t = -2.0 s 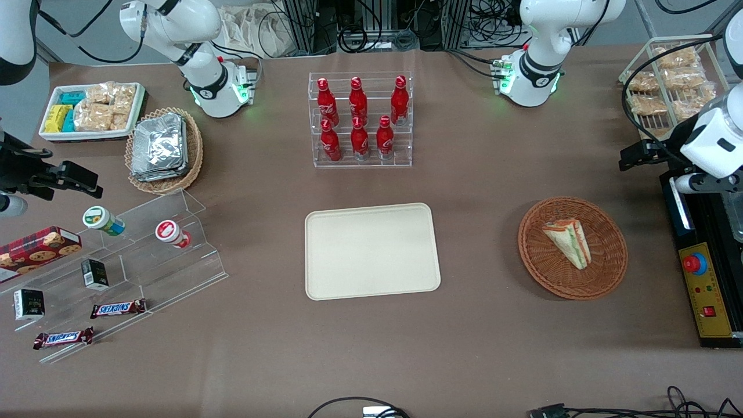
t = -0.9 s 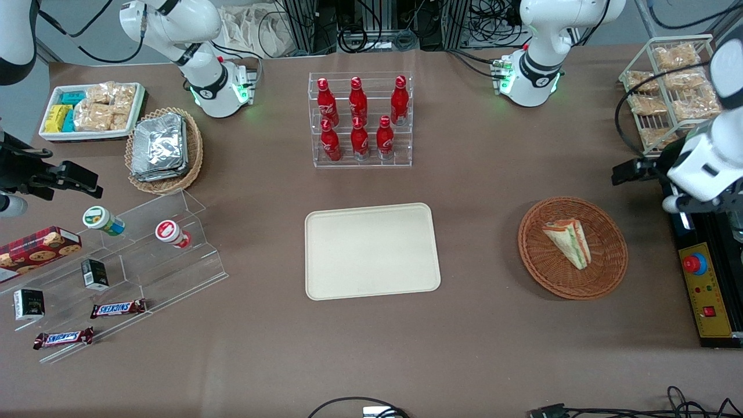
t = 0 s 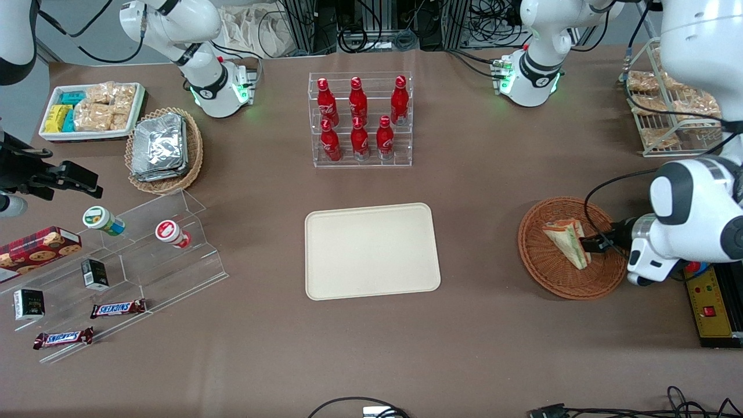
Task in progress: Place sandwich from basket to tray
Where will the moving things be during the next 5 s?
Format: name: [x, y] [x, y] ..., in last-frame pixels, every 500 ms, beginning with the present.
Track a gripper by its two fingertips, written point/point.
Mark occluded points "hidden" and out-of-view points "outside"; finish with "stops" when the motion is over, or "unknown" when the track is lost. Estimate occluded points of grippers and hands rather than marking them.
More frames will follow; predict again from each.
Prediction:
wrapped triangular sandwich: [569, 242] [569, 242] [569, 242] [571, 239] [571, 235] [538, 229] [491, 225] [452, 220] [436, 222] [427, 227] [422, 231]
gripper: [581, 241]/[609, 227] [566, 248]/[592, 233] [559, 248]/[585, 233] [562, 244]/[573, 237] [569, 235]/[574, 232] [533, 227]/[539, 226] [485, 220]/[491, 221] [444, 213]/[450, 214] [423, 218]/[429, 219] [418, 222]/[424, 223] [417, 227]/[423, 228]

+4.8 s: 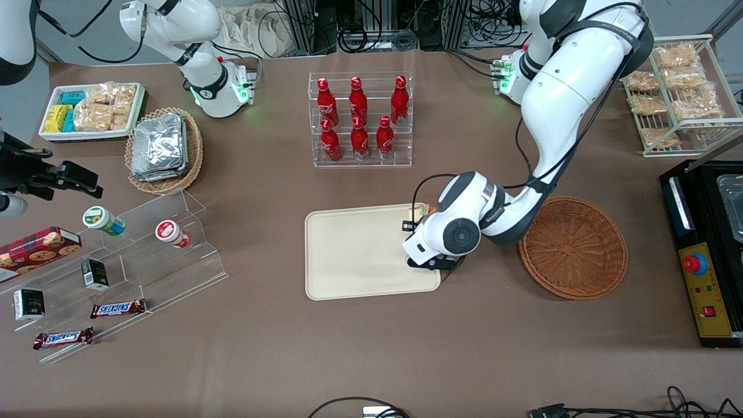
gripper: [416, 226]/[421, 226] [416, 228]/[425, 229] [409, 235]/[439, 237] [441, 261]/[475, 260] [516, 227]/[557, 221] [585, 189]/[632, 182] [589, 180]/[635, 173] [586, 179]/[633, 172] [599, 170]/[645, 166] stops

